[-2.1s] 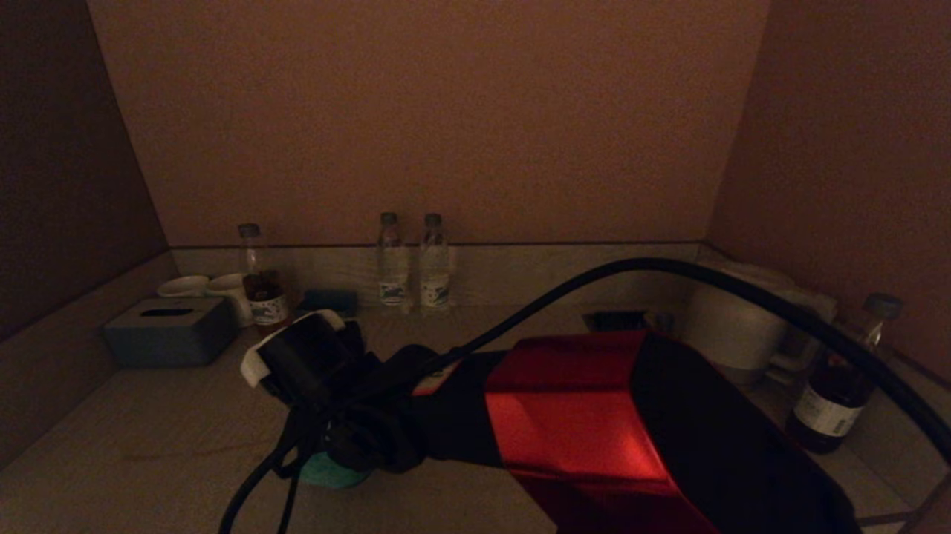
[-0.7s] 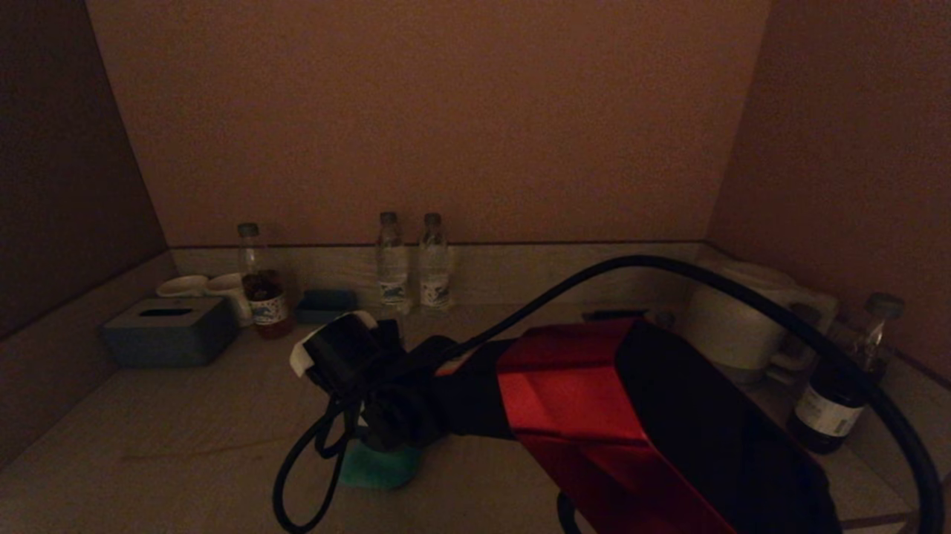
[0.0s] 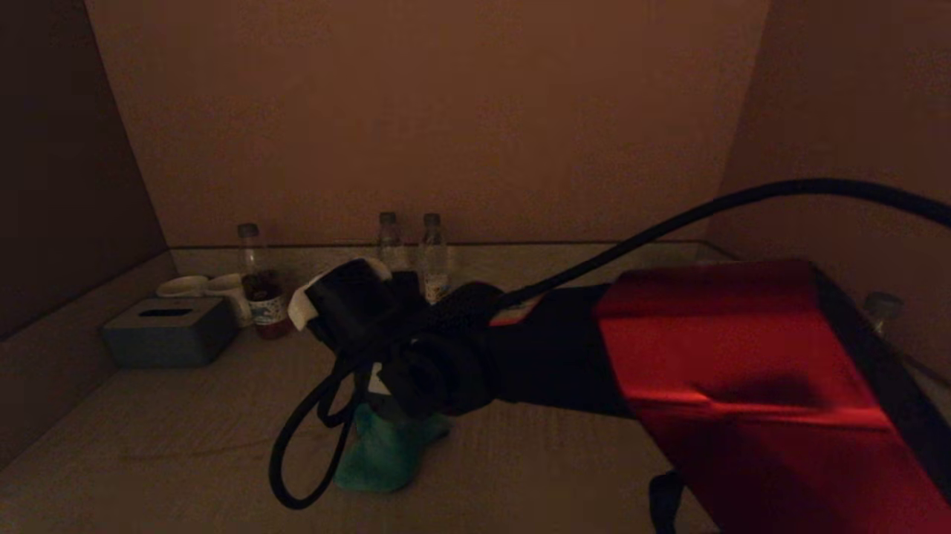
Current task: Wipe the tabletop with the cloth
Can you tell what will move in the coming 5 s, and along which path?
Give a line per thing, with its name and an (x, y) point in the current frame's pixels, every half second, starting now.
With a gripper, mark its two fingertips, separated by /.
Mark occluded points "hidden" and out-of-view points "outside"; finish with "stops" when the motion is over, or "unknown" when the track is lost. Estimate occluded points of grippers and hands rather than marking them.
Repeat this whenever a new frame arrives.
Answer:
right gripper: (364, 409)/(412, 386) (505, 320)/(527, 273) outside outside outside outside outside outside outside outside outside

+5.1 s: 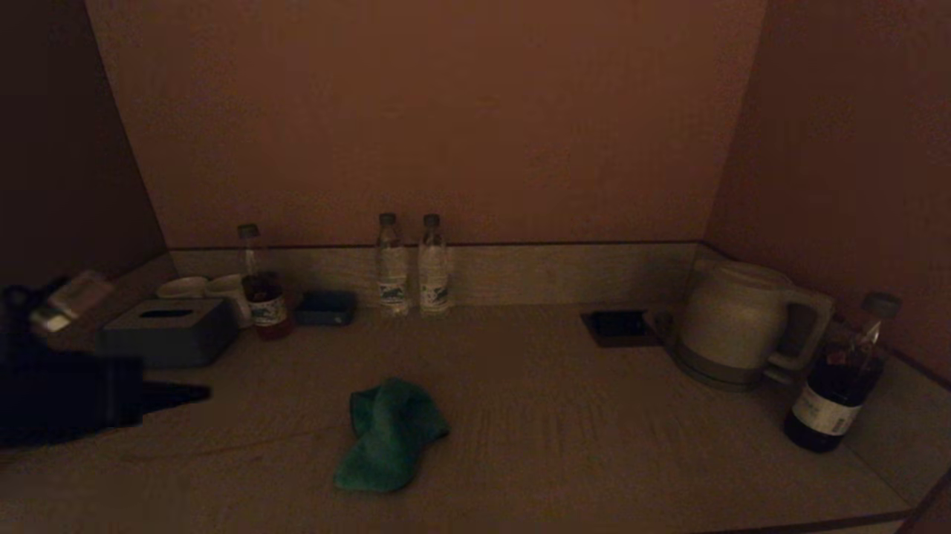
green cloth: (391, 436) (391, 436) (391, 436) (391, 436) (391, 436) (389, 437) (386, 439) (375, 442) (375, 437) (374, 441) (333, 446)
left gripper: (210, 395)/(210, 390) (359, 370)/(361, 364) (377, 384)/(389, 377) (379, 394)/(403, 380) (381, 403)/(418, 384) (384, 418)/(423, 394) (390, 423)/(412, 407) (383, 421)/(392, 413) (384, 415)/(393, 407) (382, 422)/(391, 415) (338, 428)/(347, 421)

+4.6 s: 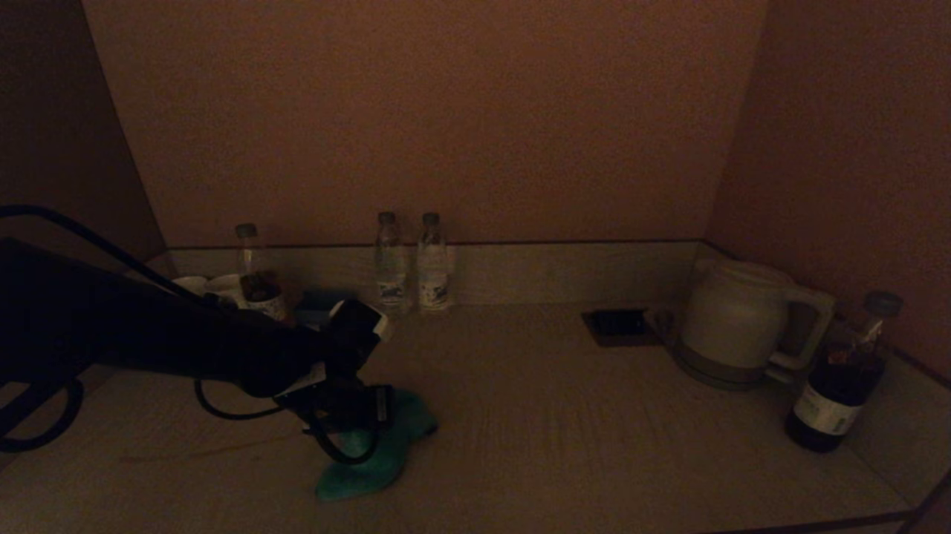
green cloth: (373, 442) (323, 447) (246, 453) (161, 459) (117, 468) (89, 475) (50, 472) (18, 476) (22, 488) (55, 484) (161, 463)
left gripper: (382, 424)/(391, 417) (327, 429)/(336, 422) (249, 434)/(258, 427) (165, 440)/(174, 432) (123, 448)/(132, 441) (95, 450)/(104, 443) (58, 439)/(67, 432) (24, 438)/(33, 431) (30, 455)/(39, 448) (69, 460)/(78, 452) (181, 444)/(190, 436)

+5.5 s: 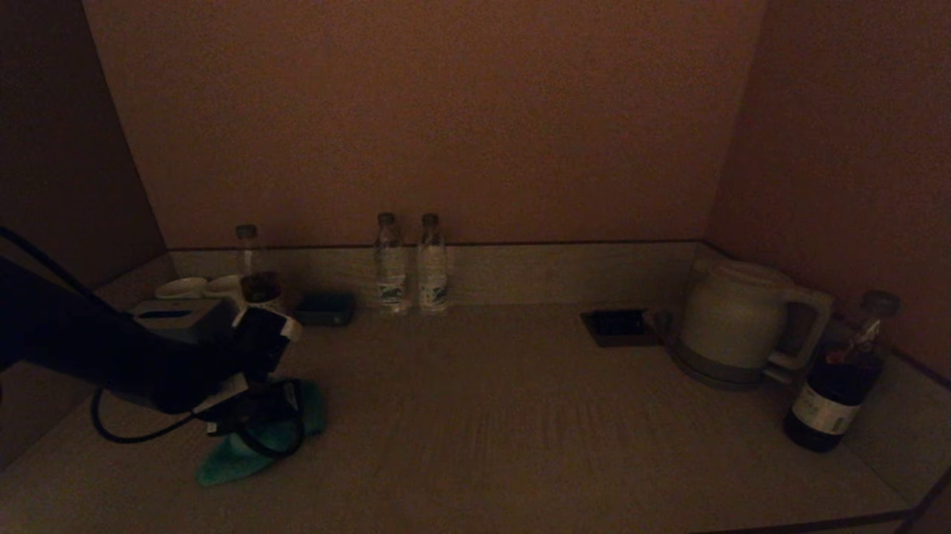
green cloth: (267, 432) (345, 418) (404, 440) (436, 464) (361, 478) (265, 471) (185, 472) (107, 474) (75, 464) (157, 422) (270, 394)
left gripper: (282, 417)/(291, 409) (360, 407)/(369, 400) (415, 429)/(424, 422) (440, 450)/(449, 444) (364, 467)/(373, 461) (272, 453)/(281, 446) (197, 450)/(206, 442) (124, 446)/(133, 439) (101, 434)/(110, 427) (180, 403)/(189, 397) (287, 384)/(296, 378)

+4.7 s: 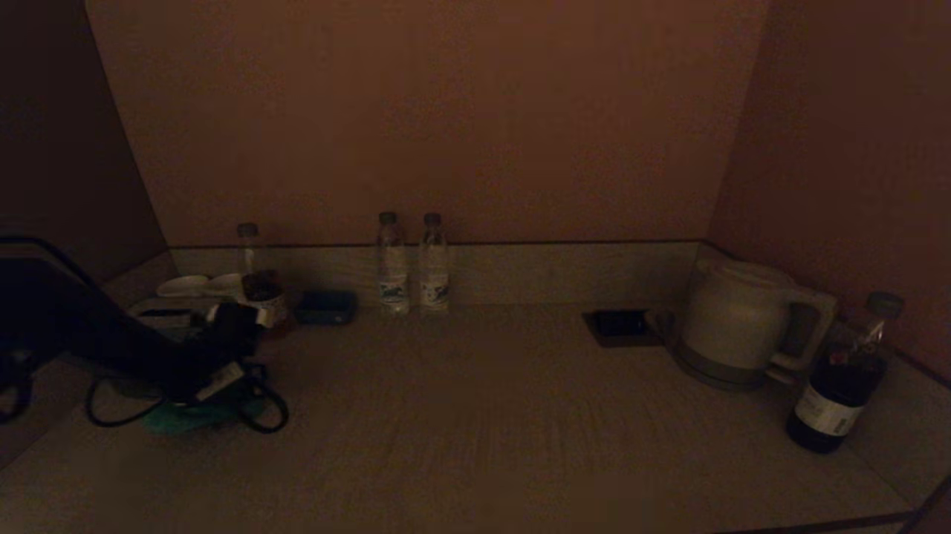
green cloth: (208, 399) (325, 389) (384, 400) (392, 445) (337, 480) (207, 488) (106, 488) (66, 492) (57, 479) (71, 453) (80, 451)
left gripper: (227, 387)/(236, 381) (340, 382)/(349, 376) (399, 392)/(407, 386) (409, 438)/(418, 432) (346, 476)/(355, 470) (212, 479)/(220, 472) (114, 468)/(123, 461) (81, 464)/(90, 457) (73, 442)/(82, 435) (77, 414)/(85, 406) (84, 415)/(97, 405)

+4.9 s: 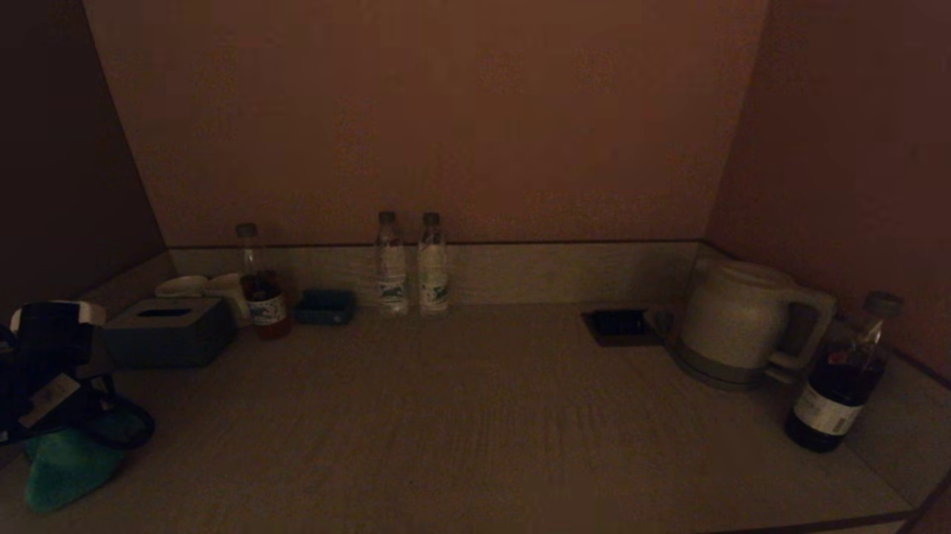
left gripper: (86, 414)/(95, 406) (68, 415)/(106, 394) (36, 350)/(71, 319) outside outside outside outside outside outside outside outside

